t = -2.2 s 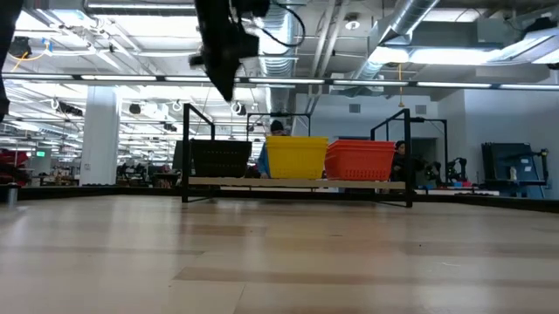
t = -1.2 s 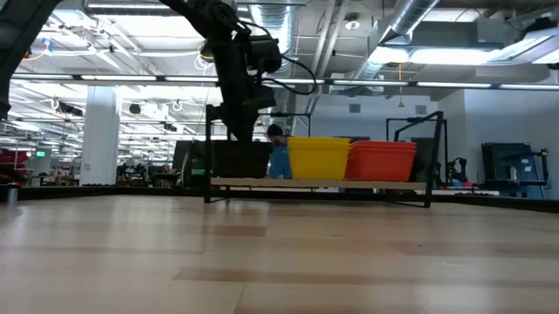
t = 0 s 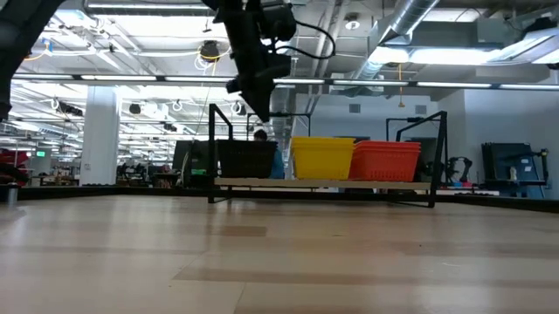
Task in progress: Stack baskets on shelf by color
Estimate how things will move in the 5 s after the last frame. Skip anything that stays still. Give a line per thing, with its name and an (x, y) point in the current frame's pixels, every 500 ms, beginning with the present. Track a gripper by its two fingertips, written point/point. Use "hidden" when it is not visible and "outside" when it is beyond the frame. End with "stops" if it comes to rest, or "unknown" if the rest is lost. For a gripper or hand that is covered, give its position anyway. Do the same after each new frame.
stack of black baskets: (248, 159) (248, 159) (248, 159) (253, 158) (258, 158) stops
robot's left gripper: (267, 121)/(267, 121) (269, 147)/(269, 147) (269, 147)/(269, 147) (277, 145)/(277, 145) (283, 143)/(283, 143) (289, 126)/(289, 126) (279, 114)/(279, 114) (262, 133)/(262, 133) (252, 145)/(252, 145) (242, 146)/(242, 146) (251, 144)/(251, 144)

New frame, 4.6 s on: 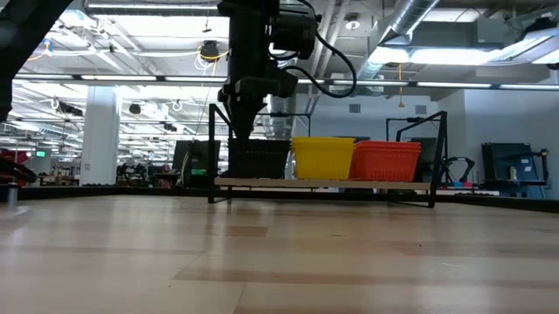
robot's left gripper: (242, 146)/(242, 146) (250, 143)/(250, 143) (235, 147)/(235, 147) (257, 128)/(257, 128) (236, 74)/(236, 74) (215, 24)/(215, 24) (212, 18)/(212, 18) stops
robot's right gripper: outside outside outside outside (410, 2)/(410, 2) (398, 127)/(398, 127) (374, 127)/(374, 127) (378, 146)/(378, 146) (373, 144)/(373, 144) (371, 140)/(371, 140) (378, 151)/(378, 151)

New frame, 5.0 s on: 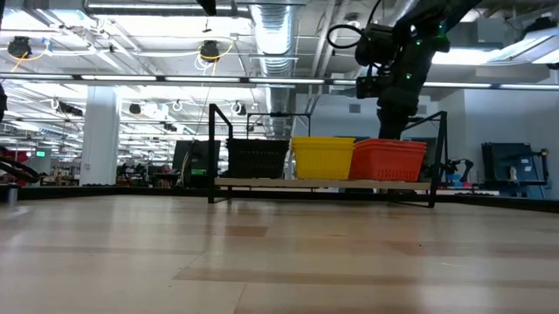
robot's left gripper: (213, 17)/(213, 17) (213, 17)/(213, 17) (213, 17)/(213, 17) (213, 17)/(213, 17) (213, 17)/(213, 17) outside (223, 22)/(223, 22) (216, 45)/(216, 45) (189, 77)/(189, 77) (172, 118)/(172, 118) (167, 132)/(167, 132)
robot's right gripper: (378, 151)/(378, 151) (352, 138)/(352, 138) (365, 143)/(365, 143) (374, 157)/(374, 157) (369, 154)/(369, 154) (368, 60)/(368, 60) outside outside outside outside outside

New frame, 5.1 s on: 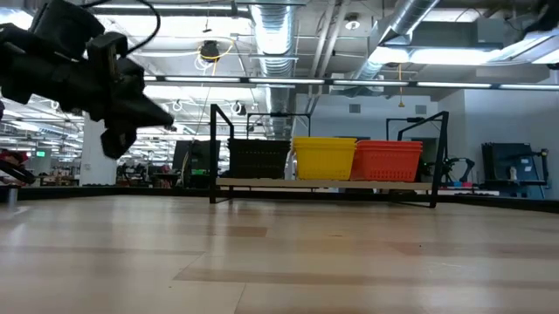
robot's left gripper: (171, 124)/(171, 124) (182, 82)/(182, 82) (172, 54)/(172, 54) (164, 73)/(164, 73) (162, 81)/(162, 81) (163, 72)/(163, 72) (136, 10)/(136, 10) (124, 23)/(124, 23) (136, 57)/(136, 57) (151, 79)/(151, 79) (150, 79)/(150, 79)
robot's right gripper: outside (450, 20)/(448, 22) (431, 55)/(429, 57) (431, 63)/(430, 65) (431, 66)/(430, 67) (432, 64)/(431, 66) (438, 58)/(436, 61) (440, 52)/(439, 53) (439, 52)/(437, 54) (439, 66)/(437, 66) (440, 87)/(438, 87)

